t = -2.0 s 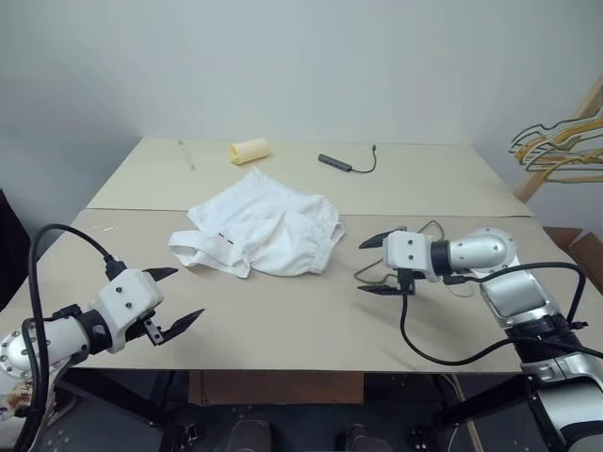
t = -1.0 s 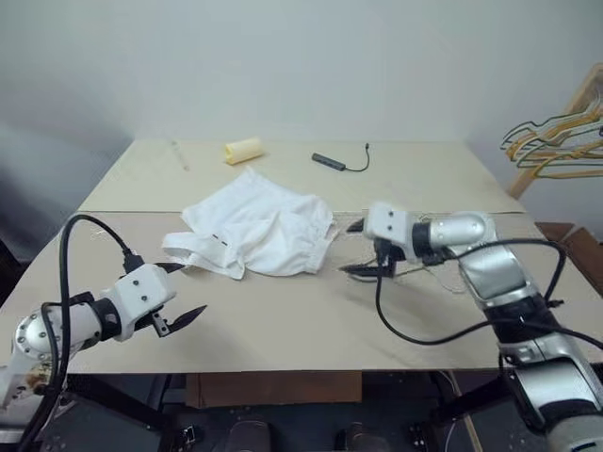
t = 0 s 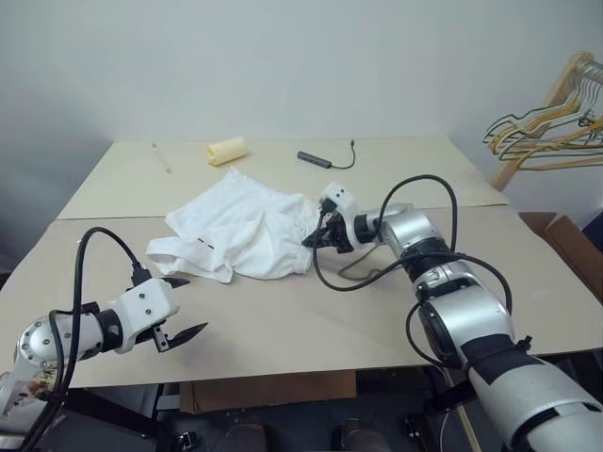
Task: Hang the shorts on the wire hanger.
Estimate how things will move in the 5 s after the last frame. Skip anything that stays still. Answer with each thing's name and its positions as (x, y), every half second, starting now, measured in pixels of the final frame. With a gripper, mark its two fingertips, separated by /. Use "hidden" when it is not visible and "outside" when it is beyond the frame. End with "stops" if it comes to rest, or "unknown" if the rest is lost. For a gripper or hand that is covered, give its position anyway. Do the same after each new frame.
white shorts: (239, 230) (239, 230) (238, 231) (236, 231) (241, 242) (240, 269) (236, 287) (233, 293) (230, 297) (233, 296) (218, 302)
green wire hanger: (392, 253) (391, 253) (389, 252) (386, 251) (387, 251) (383, 251) (380, 251) (378, 251) (376, 251) (386, 252) (391, 254)
left gripper: (190, 282)/(208, 323) (200, 270)/(219, 301) (213, 257)/(230, 278) (212, 268)/(216, 271) (177, 310)/(181, 316) (154, 341)/(154, 348) (147, 369)/(147, 378) (165, 334)/(168, 367) (194, 273)/(207, 320) (229, 275)/(238, 322) (227, 272)/(236, 318)
right gripper: (307, 234)/(301, 243) (306, 240)/(302, 244) (306, 242)/(303, 246) (312, 243)/(309, 247) (328, 225)/(326, 230) (329, 296)/(331, 301) (326, 311)/(332, 320) (337, 286)/(339, 299) (363, 242)/(348, 252) (371, 259)/(358, 268) (383, 246)/(371, 253)

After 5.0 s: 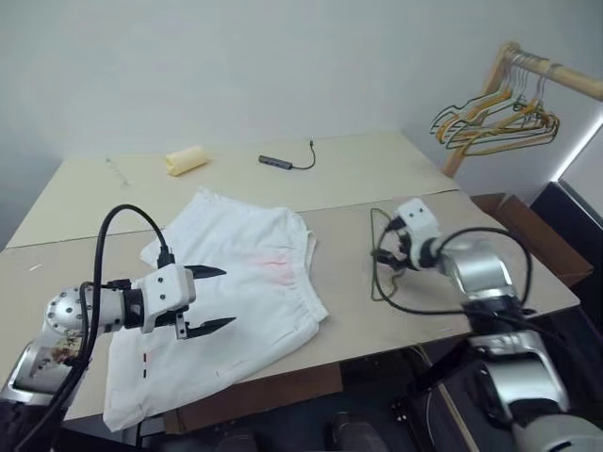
green wire hanger: (391, 254) (393, 255) (386, 251) (369, 226) (318, 194) (278, 169) (280, 176) (262, 182) (237, 173) (224, 157) (228, 167)
left gripper: (227, 272)/(236, 318) (242, 267)/(251, 313) (244, 256)/(257, 299) (244, 204)/(271, 227) (246, 178)/(260, 190) (244, 157)/(247, 160) (250, 167)/(253, 170) (227, 169)/(230, 172) (187, 161)/(190, 165) (159, 147)/(163, 151) (164, 154)/(168, 158)
right gripper: (383, 246)/(371, 253) (377, 254)/(369, 258) (376, 253)/(372, 256) (365, 238)/(361, 241) (325, 225)/(321, 228) (292, 214)/(289, 218) (292, 215)/(282, 227) (321, 205)/(301, 230) (321, 225)/(313, 247) (292, 260)/(294, 280) (285, 264)/(285, 268)

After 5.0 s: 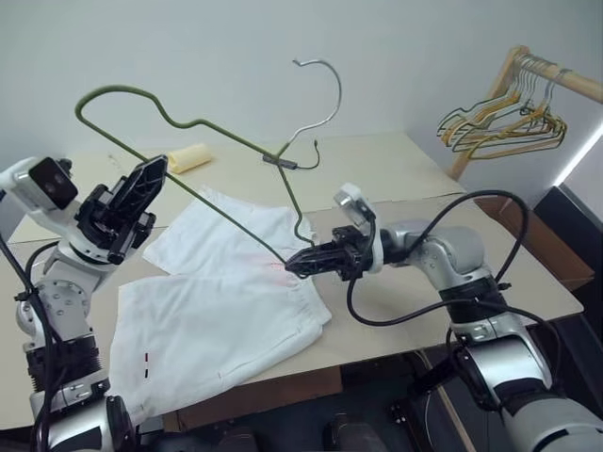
white shorts: (220, 301) (220, 301) (220, 301) (220, 301) (220, 301) (227, 297) (238, 289) (248, 283) (234, 281) (224, 291) (214, 309)
green wire hanger: (228, 167) (235, 171) (319, 221) (375, 263) (365, 271) (357, 263) (351, 247) (345, 233) (314, 196) (259, 216) (237, 236)
left gripper: (164, 154)/(168, 158) (181, 166)/(186, 171) (207, 228)/(219, 251) (225, 265)/(241, 299) (227, 266)/(243, 303) (228, 270)/(243, 306) (228, 275)/(244, 311) (230, 279)/(246, 314) (220, 230)/(236, 269) (187, 171)/(204, 218) (185, 193)/(189, 237)
right gripper: (285, 264)/(285, 268) (283, 263)/(284, 266) (349, 286)/(350, 290) (395, 311)/(396, 315) (391, 319)/(392, 322) (382, 307)/(383, 311) (373, 290)/(374, 294) (366, 276)/(367, 280) (350, 241)/(349, 245) (312, 247)/(310, 250) (301, 256)/(299, 260)

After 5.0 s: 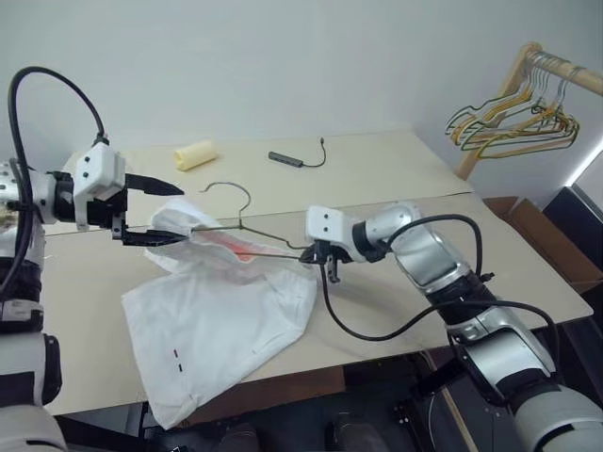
white shorts: (214, 309) (211, 312) (210, 312) (208, 312) (204, 314) (204, 314) (243, 301) (252, 298) stops
green wire hanger: (237, 236) (236, 240) (233, 235) (228, 225) (227, 220) (227, 220) (232, 228) (231, 230) (228, 223) (230, 227) (226, 236)
left gripper: (185, 193)/(189, 237) (191, 230)/(199, 242) (187, 227)/(196, 238) (182, 219)/(190, 230) (182, 215)/(190, 226) (181, 215)/(190, 225) (180, 223)/(189, 235) (178, 227)/(187, 239) (175, 218)/(185, 231) (178, 224)/(188, 235) (177, 228)/(186, 239)
right gripper: (301, 256)/(299, 260) (301, 259)/(299, 263) (304, 242)/(299, 258) (324, 228)/(310, 256) (311, 266)/(295, 283) (295, 281)/(293, 285) (329, 251)/(327, 255) (337, 239)/(335, 242) (339, 241)/(337, 245) (339, 243)/(337, 246) (331, 232)/(329, 235)

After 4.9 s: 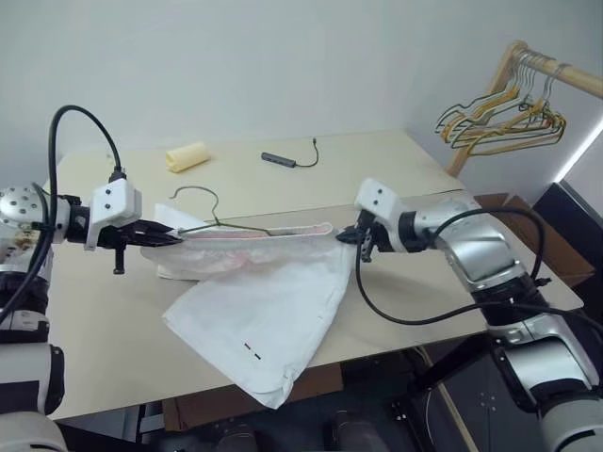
white shorts: (253, 296) (260, 297) (261, 297) (262, 297) (263, 297) (291, 285) (318, 273) (408, 271) (496, 252) (517, 250) (520, 252)
green wire hanger: (224, 236) (231, 234) (235, 234) (239, 234) (242, 234) (296, 218) (350, 201) (471, 204) (570, 179) hidden hidden
left gripper: (175, 229)/(184, 240) (186, 224)/(194, 235) (189, 225)/(198, 236) (193, 226)/(202, 237) (196, 226)/(204, 237) (185, 185)/(205, 209) (173, 143)/(206, 180) (204, 158)/(230, 197) (225, 156)/(248, 200) (231, 162)/(253, 206) (233, 168)/(255, 214)
right gripper: (337, 234)/(335, 237) (307, 224)/(305, 228) (302, 230)/(301, 234) (298, 236)/(296, 239) (293, 240)/(291, 244) (336, 235)/(334, 239) (379, 230)/(377, 234) (482, 237)/(479, 240) (562, 210)/(559, 215) outside outside

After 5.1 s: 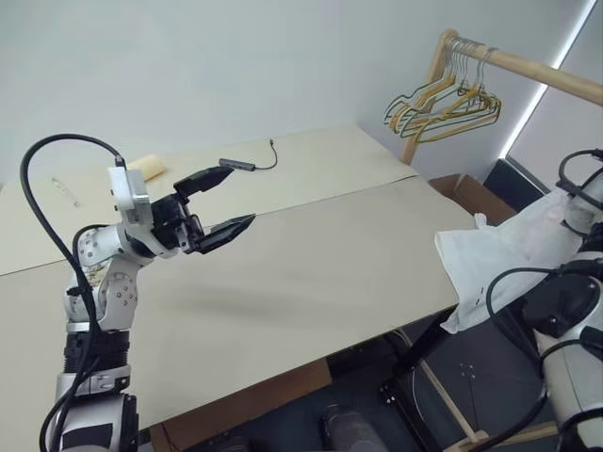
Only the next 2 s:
white shorts: (520, 252) (523, 254) (523, 254) (543, 278) (563, 302)
left gripper: (234, 169)/(255, 215) (235, 166)/(256, 213) (236, 168)/(257, 215) (212, 206)/(238, 246) (189, 245)/(219, 278)

